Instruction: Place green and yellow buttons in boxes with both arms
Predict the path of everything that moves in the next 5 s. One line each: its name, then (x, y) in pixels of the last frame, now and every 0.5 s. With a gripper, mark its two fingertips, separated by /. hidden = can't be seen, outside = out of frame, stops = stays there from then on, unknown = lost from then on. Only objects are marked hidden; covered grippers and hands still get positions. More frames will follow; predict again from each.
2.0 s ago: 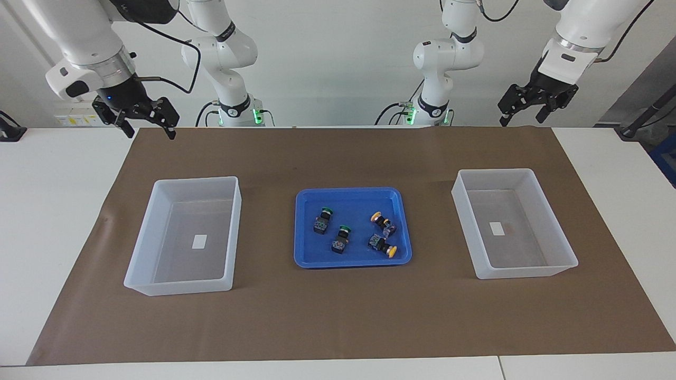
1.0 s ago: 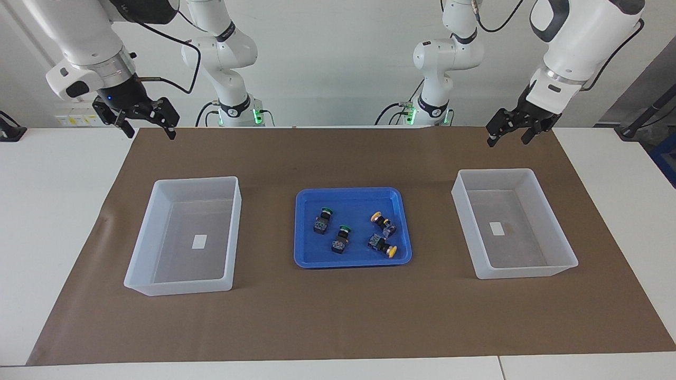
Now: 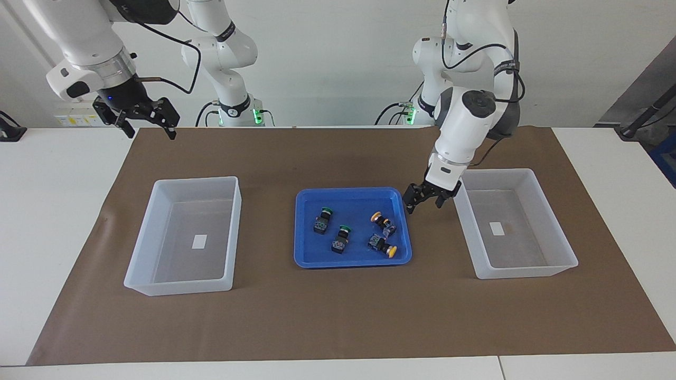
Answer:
yellow button: (383, 224) (383, 224) (383, 224) (384, 224) (396, 224) (443, 215) (522, 217) (501, 222) (491, 223) stops
robot's left gripper: (403, 214)/(430, 209) (376, 223)/(400, 216) (373, 229)/(395, 220) (380, 229)/(389, 225) (395, 229)/(403, 225) (476, 218)/(484, 215) (518, 220)/(527, 219) (495, 224)/(504, 224) (485, 225)/(502, 225) (506, 217)/(527, 216) (471, 221)/(488, 214)
robot's right gripper: (134, 135)/(172, 137) (134, 135)/(172, 137) (134, 135)/(172, 137) (134, 135)/(172, 137) (135, 136)/(173, 137) (199, 151)/(235, 155) (284, 201)/(315, 205) (310, 216)/(339, 219) (310, 220)/(338, 223) (313, 215)/(341, 217) (318, 220)/(335, 221)

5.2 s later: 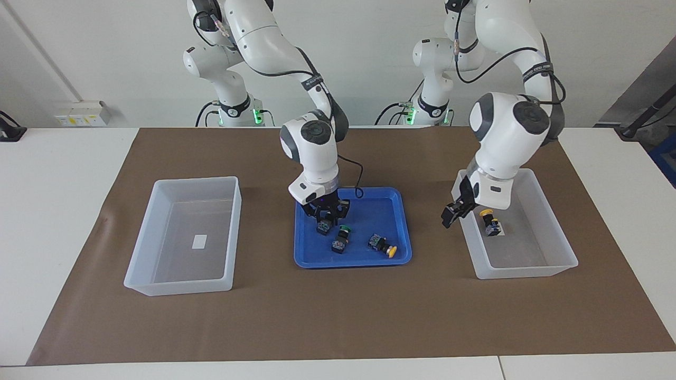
green button: (324, 222) (325, 221) (284, 203) (192, 217) (172, 243) (186, 252) (193, 255) stops
yellow button: (382, 246) (382, 246) (382, 246) (381, 246) (382, 245) (411, 245) (472, 239) (526, 231) (522, 233) stops
robot's left gripper: (445, 226)/(459, 217) (399, 241)/(410, 230) (382, 248)/(392, 238) (375, 252)/(383, 243) (376, 249)/(383, 242) (412, 250)/(420, 242) (489, 230)/(501, 224) (516, 233)/(530, 230) (513, 233)/(526, 231) (520, 222)/(536, 220) (523, 193)/(541, 192)
robot's right gripper: (319, 222)/(336, 224) (321, 224)/(332, 225) (279, 203)/(292, 204) (186, 217)/(201, 217) (167, 242)/(181, 241) (182, 256)/(198, 255) (193, 246)/(224, 249) (274, 231)/(304, 238) (316, 243)/(343, 252) (327, 245)/(354, 252) (331, 246)/(348, 250)

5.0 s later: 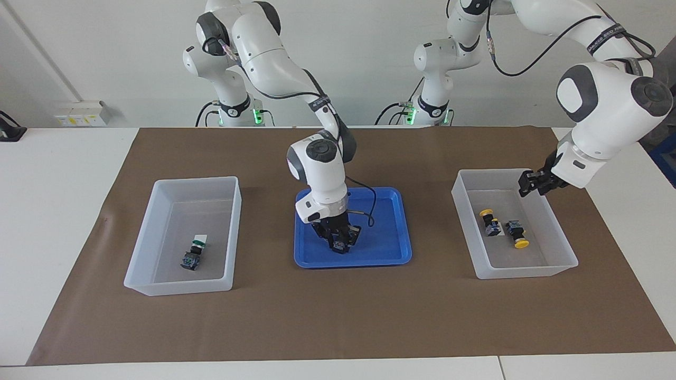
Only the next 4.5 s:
green button: (341, 240) (341, 240) (275, 227) (202, 219) (196, 223) stops
robot's left gripper: (523, 193)/(541, 191) (516, 155)/(536, 154) (500, 144)/(529, 143) (504, 149)/(539, 147) stops
robot's right gripper: (331, 246)/(348, 250) (323, 241)/(336, 245) (238, 219)/(253, 221) (183, 230)/(197, 229) (188, 230)/(201, 229) (182, 233)/(204, 232) (189, 226)/(220, 227) (167, 189)/(203, 191) (139, 142)/(176, 146) (135, 131)/(173, 133)

